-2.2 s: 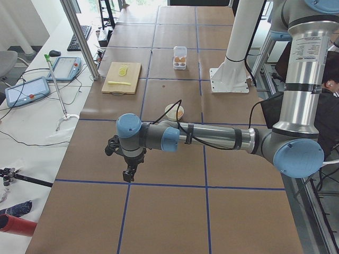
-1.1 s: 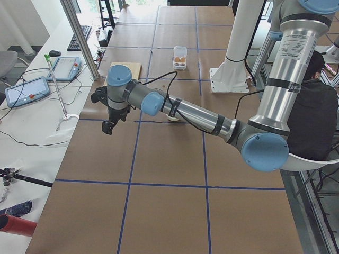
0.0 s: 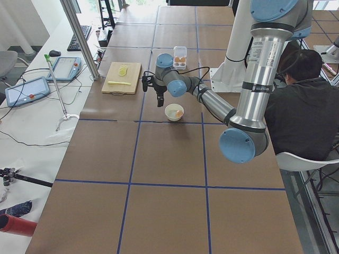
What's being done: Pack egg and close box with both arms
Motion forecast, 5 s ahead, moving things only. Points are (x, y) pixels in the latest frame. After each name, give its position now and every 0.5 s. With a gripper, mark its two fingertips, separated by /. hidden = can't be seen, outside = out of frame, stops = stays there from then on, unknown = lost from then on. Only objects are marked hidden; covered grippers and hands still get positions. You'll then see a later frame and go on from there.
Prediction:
brown egg: (179, 113) (179, 113) (179, 113) (179, 113) (179, 113) (179, 113) (180, 114) (181, 114) (179, 110) (178, 107) (175, 95)
robot's left gripper: (158, 106)/(158, 94) (169, 110)/(168, 100) (173, 115)/(173, 106) (173, 116)/(175, 107) (173, 117)/(175, 108) (175, 118)/(176, 108) (177, 120)/(179, 111) (179, 120)/(180, 111) (180, 119)/(181, 112) (180, 115)/(181, 108) (174, 100)/(174, 93)

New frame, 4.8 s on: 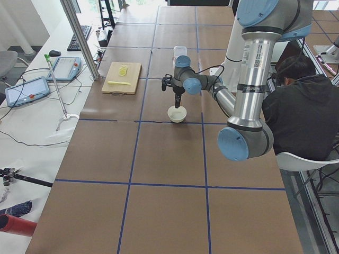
brown egg: (177, 105) (173, 82) hidden (176, 60) hidden hidden hidden hidden hidden hidden hidden
robot's left gripper: (177, 108)/(178, 101) (171, 85)/(170, 77) (177, 67)/(174, 59) (181, 62)/(178, 54) (178, 61)/(176, 53) (178, 62)/(176, 54) (177, 62)/(176, 54) (174, 63)/(172, 51) (170, 62)/(168, 50) (162, 67)/(162, 55) (145, 76)/(147, 64)
robot's right gripper: (168, 1)/outside (167, 1)/outside (167, 1)/outside (167, 1)/outside (167, 1)/outside (167, 1)/outside (167, 1)/outside (167, 1)/outside (166, 1)/outside (168, 11)/(170, 8) (174, 26)/(174, 25)

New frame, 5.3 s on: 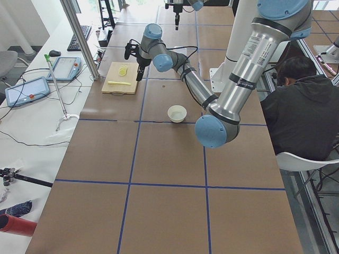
robot's left gripper: (137, 81)/(139, 69) (128, 83)/(132, 71) (123, 85)/(128, 74) (122, 86)/(127, 75) (125, 99)/(131, 88) (126, 111)/(134, 101) (123, 120)/(132, 109) (120, 149)/(133, 137) (124, 171)/(138, 156) (122, 177)/(135, 162) (133, 193)/(144, 176)
robot's right gripper: (178, 32)/(178, 32) (181, 43)/(181, 43) (181, 53)/(181, 53) (178, 60)/(178, 60) (173, 57)/(173, 57) (162, 52)/(164, 49) (155, 38)/(154, 31) (157, 15)/(155, 9) (164, 5)/(162, 0) (165, 3)/outside (169, 1)/outside

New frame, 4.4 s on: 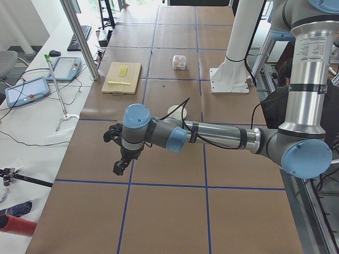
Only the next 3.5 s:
robot's left gripper: (121, 172)/(135, 158) (130, 190)/(141, 174) (139, 194)/(149, 176) (145, 184)/(151, 166) (145, 181)/(151, 163) (144, 181)/(149, 162) stops
robot's right gripper: (165, 3)/outside (168, 2)/outside (170, 1)/outside stops

